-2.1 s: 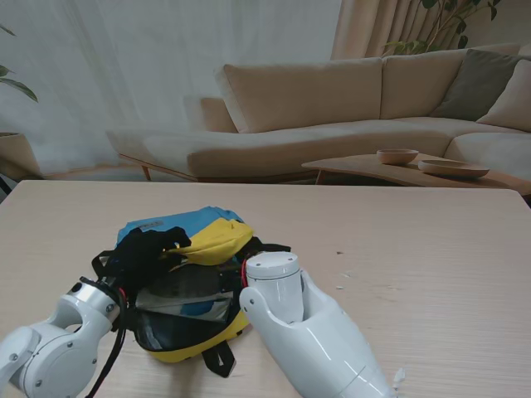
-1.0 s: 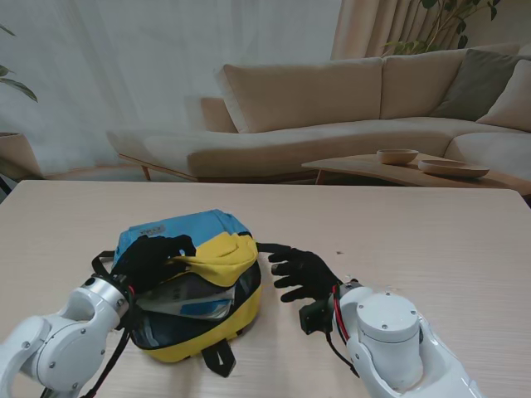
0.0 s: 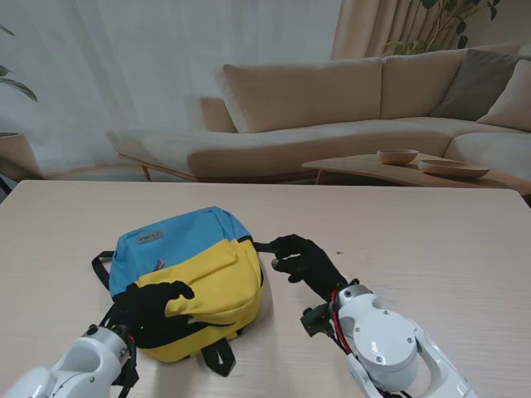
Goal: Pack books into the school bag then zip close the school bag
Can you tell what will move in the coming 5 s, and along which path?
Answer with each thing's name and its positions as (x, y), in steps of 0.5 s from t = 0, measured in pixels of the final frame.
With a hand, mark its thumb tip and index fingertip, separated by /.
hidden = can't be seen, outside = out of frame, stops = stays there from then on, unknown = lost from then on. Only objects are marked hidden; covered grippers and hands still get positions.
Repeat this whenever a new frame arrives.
left robot hand: (192, 320)/(192, 297) (156, 318)/(154, 291) (130, 325)/(133, 294) (123, 330)/(126, 301) (118, 332)/(119, 308) (115, 333)/(114, 314) (116, 329)/(111, 312) (112, 329)/(110, 313) (109, 333)/(107, 322) (105, 338)/(100, 330) (101, 339)/(97, 334)
right robot hand: (273, 264)/(270, 247) (229, 296)/(222, 269) (197, 337)/(186, 297) (192, 348)/(181, 306) (192, 347)/(182, 307) (192, 347)/(183, 308) (192, 347)/(183, 310) (191, 349)/(182, 311) (191, 350)/(182, 312) (190, 349)/(182, 312) (182, 351)/(176, 314)

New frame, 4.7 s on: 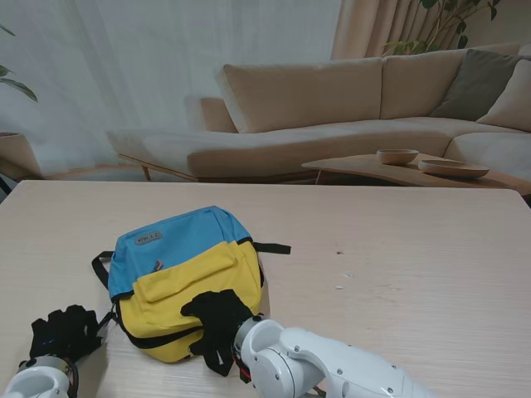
left robot hand: (102, 339)/(98, 332) (101, 340)/(96, 335) (106, 350)/(100, 343) (129, 368)/(123, 359) (146, 382)/(141, 370) (152, 391)/(147, 379) (162, 396)/(158, 389) (151, 393)/(149, 380) (131, 384)/(128, 373) (126, 380)/(123, 369) (127, 377)/(124, 366)
right robot hand: (190, 349)/(182, 313) (177, 353)/(171, 315) (165, 351)/(166, 314) (160, 345)/(162, 311) (156, 342)/(161, 309) (154, 338)/(161, 306) (154, 336)/(161, 304) (158, 331)/(162, 301) (164, 328)/(154, 297) (166, 355)/(146, 328) (155, 372)/(134, 354)

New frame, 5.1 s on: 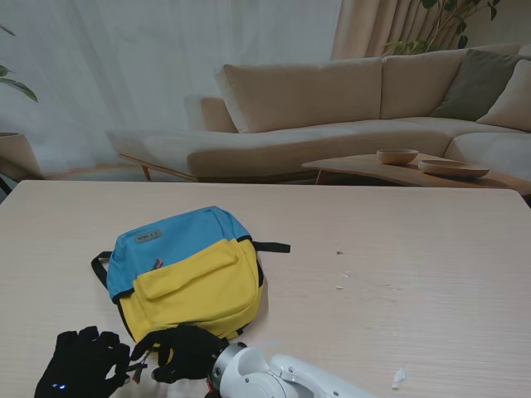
left robot hand: (128, 376)/(124, 366) (130, 375)/(127, 362) (135, 370)/(134, 355) (127, 359)/(142, 330) (151, 351)/(167, 318) (148, 345)/(157, 329) (141, 344)/(148, 335) (136, 344)/(143, 337) (143, 347)/(149, 338) (142, 347)/(150, 340) (137, 347)/(146, 340)
right robot hand: (153, 375)/(132, 358) (148, 385)/(132, 367) (142, 393)/(137, 382) (152, 389)/(149, 381) (163, 387)/(156, 377) (176, 379)/(175, 369) (196, 368)/(197, 359) (214, 352)/(216, 342) (212, 357)/(214, 347) (232, 340)/(235, 332) (255, 317)/(259, 310)

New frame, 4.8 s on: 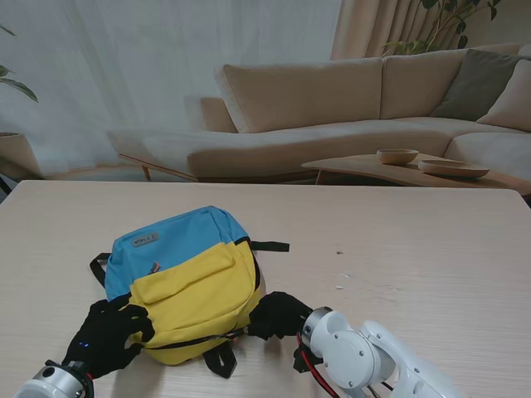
blue and yellow school bag: (183, 284) (182, 284) (182, 286) (182, 286) (182, 286) (181, 287) (180, 296) (181, 300) stops
left robot hand: (140, 347)/(149, 340) (133, 347)/(141, 341) (130, 347)/(137, 342) (167, 349)/(179, 319) (208, 337)/(223, 298) (206, 321)/(219, 306) (195, 333)/(207, 328) (196, 345)/(212, 336) (201, 332)/(213, 303) (199, 275)/(206, 242) (213, 250)/(214, 220)
right robot hand: (246, 331)/(250, 323) (269, 294)/(273, 289) (275, 269)/(279, 271) (275, 265)/(279, 270) (274, 264)/(279, 268) (275, 257)/(280, 262) (270, 240)/(277, 247) (262, 238)/(268, 246) (266, 228)/(267, 223) (271, 236)/(266, 214) (280, 251)/(277, 211)

